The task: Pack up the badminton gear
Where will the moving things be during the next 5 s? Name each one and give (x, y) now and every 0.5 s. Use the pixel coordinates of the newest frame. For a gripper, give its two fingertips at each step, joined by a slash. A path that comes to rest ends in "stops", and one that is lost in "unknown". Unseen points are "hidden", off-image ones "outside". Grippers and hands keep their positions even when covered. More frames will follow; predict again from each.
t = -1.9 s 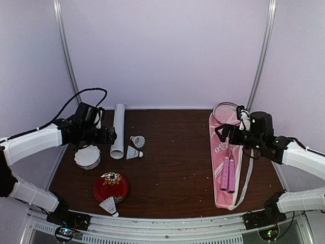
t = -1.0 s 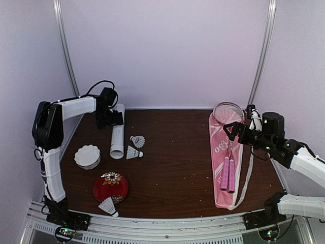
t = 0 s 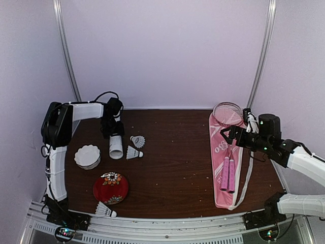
white shuttlecock tube: (117, 131) (124, 101) (154, 101) (182, 114) (192, 116) (197, 121) (217, 129) (215, 145) (215, 152) (213, 157) (212, 157)
clear round tube lid: hidden (134, 41) (164, 43) (194, 54) (207, 54) (205, 63) (204, 87) (183, 120) (175, 137) (170, 144) (170, 146)
robot's left gripper: (111, 138)/(122, 136) (106, 104)/(118, 102) (150, 115)/(158, 120) (181, 130)/(186, 139) (193, 134)/(196, 144) (183, 133)/(188, 150) (147, 124)/(155, 146) (144, 125)/(147, 142) (164, 141)/(164, 151) (171, 146)/(170, 154) (171, 154)/(171, 155)
robot's right gripper: (221, 132)/(235, 136) (219, 125)/(232, 129) (218, 100)/(224, 103) (202, 100)/(202, 97) (188, 106)/(188, 101) (190, 113)/(192, 106) (208, 131)/(215, 118) (207, 152)/(214, 135) (205, 161)/(210, 143) (202, 165)/(206, 147) (202, 165)/(206, 147)

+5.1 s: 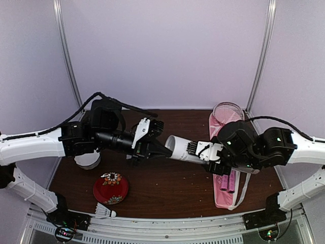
white shuttlecock tube: (212, 157) (216, 158) (220, 159) (222, 159) (223, 159) (221, 158) (221, 159) (221, 159) (219, 160) (214, 159) (208, 157)
clear round tube lid: (170, 146) (167, 144) (163, 149) (164, 162) (162, 164) stops
white shuttlecock: (105, 211) (105, 211) (105, 211) (105, 211) (105, 211) (105, 211) (105, 211) (105, 211) (108, 210) (122, 158) (142, 116)
robot's left gripper: (171, 154)/(171, 155) (160, 146)/(160, 146) (156, 149)/(156, 149) (164, 161)/(164, 161) (159, 160)/(165, 166) (131, 163)/(141, 168) (95, 188)/(109, 188) (97, 206)/(109, 204) (109, 206)/(110, 205) (123, 168)/(123, 168) (140, 111)/(140, 111)
robot's right gripper: (202, 165)/(206, 147) (206, 165)/(211, 148) (208, 166)/(214, 149) (210, 164)/(217, 147) (211, 164)/(218, 148) (210, 163)/(218, 147) (210, 164)/(218, 148) (210, 164)/(217, 148) (209, 166)/(216, 149) (204, 166)/(212, 149) (199, 164)/(207, 147)

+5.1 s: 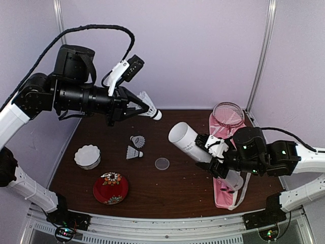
white shuttlecock tube: (206, 156) (196, 154) (195, 152) (200, 138) (205, 124) (184, 136) (187, 142) (201, 143) (209, 145) (212, 145) (214, 148)
white shuttlecock: (148, 107) (162, 113) (169, 113) (185, 94) (202, 76) (183, 93) (185, 104) (193, 104) (192, 107) (185, 109) (186, 113)
robot's left gripper: (148, 108)/(148, 108) (162, 115)/(162, 116) (168, 115)/(169, 116) (165, 103)/(171, 121) (133, 86)/(142, 94) (133, 97)/(144, 103) (124, 101)/(137, 104) (125, 112)/(138, 114) (124, 112)/(137, 115) (119, 142)/(131, 142) (126, 148)/(135, 147)
robot's right gripper: (197, 164)/(205, 147) (187, 161)/(196, 145) (186, 159)/(194, 143) (187, 156)/(195, 140) (193, 128)/(204, 115) (169, 140)/(179, 129) (174, 143)/(184, 132) (192, 143)/(202, 133) (197, 144)/(206, 132) (200, 146)/(208, 133) (203, 150)/(211, 137)

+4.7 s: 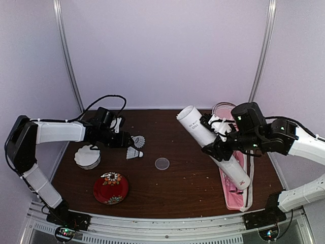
white shuttlecock tube: (214, 147) (215, 148) (214, 148) (206, 148) (196, 151) (192, 152) (191, 152) (193, 153) (195, 154) (196, 155) (194, 153)
white shuttlecock: (185, 113) (186, 113) (186, 112) (174, 116) (159, 122) hidden hidden hidden hidden hidden hidden
white shuttlecock: (134, 153) (134, 153) (128, 142) (120, 109) (136, 108) (151, 120) (153, 124) (154, 127) hidden hidden hidden
robot's left gripper: (124, 144)/(133, 143) (130, 149)/(134, 149) (129, 139)/(129, 139) (116, 101)/(116, 101) (134, 107)/(134, 107) (152, 126)/(153, 127) (151, 124)/(152, 139) (157, 134)/(156, 150) (168, 140)/(166, 156) (173, 139)/(171, 154) (151, 115)/(152, 130)
robot's right gripper: (202, 150)/(211, 137) (203, 150)/(212, 137) (202, 150)/(211, 137) (195, 152)/(203, 139) (182, 156)/(189, 141) (180, 160)/(186, 144) (179, 159)/(186, 142) (180, 161)/(186, 144) (182, 162)/(188, 146) (182, 162)/(188, 146) (179, 158)/(187, 142)

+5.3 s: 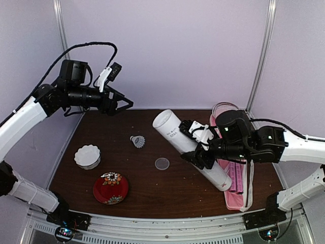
white shuttlecock tube: (192, 150) (200, 148) (200, 149) (200, 151) (200, 153) (202, 154) (203, 153) (200, 153) (196, 155) stops
white shuttlecock: (138, 141) (138, 141) (138, 141) (138, 141) (136, 136) (134, 123) (133, 105) (142, 109) (154, 119) (160, 129) (162, 132)
robot's left gripper: (125, 98)/(133, 105) (120, 120)/(132, 125) (132, 126)/(142, 132) (135, 133)/(142, 139) (134, 136)/(136, 138) (131, 122)/(131, 122) (131, 98)/(131, 98) (141, 102)/(141, 103) (158, 118)/(158, 118) (160, 122)/(163, 130) (159, 123)/(164, 136)
robot's right gripper: (181, 156)/(189, 141) (190, 153)/(199, 138) (190, 155)/(199, 140) (189, 156)/(198, 141) (188, 157)/(197, 142) (191, 160)/(200, 145) (194, 158)/(202, 143) (191, 159)/(199, 143) (185, 164)/(192, 148) stops

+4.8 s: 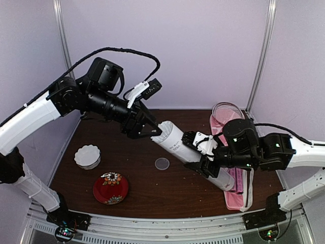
white shuttlecock tube: (194, 156) (195, 157) (197, 157) (210, 151) (222, 145) (231, 142) (230, 144) (229, 145) (226, 147) (217, 145) (204, 147)
clear round tube lid: (162, 164) (162, 164) (162, 164) (162, 164) (162, 164) (162, 164) (162, 164) hidden (157, 138) (149, 120) (145, 113)
robot's left gripper: (156, 121)/(161, 133) (169, 131)/(175, 145) (171, 129)/(177, 144) (135, 102)/(142, 114) (146, 136)/(153, 148) (163, 158)/(166, 168) (161, 166)/(163, 172) (160, 169)/(160, 170) (157, 160)/(157, 161) (149, 125)/(149, 125) (144, 124)/(144, 124)
robot's right gripper: (184, 165)/(191, 148) (184, 168)/(190, 150) (185, 168)/(190, 150) (186, 161)/(194, 145) (211, 143)/(221, 133) (221, 139)/(231, 130) (221, 140)/(231, 132) (220, 141)/(230, 133) (216, 144)/(226, 135) (208, 148)/(215, 135) (194, 156)/(201, 139)

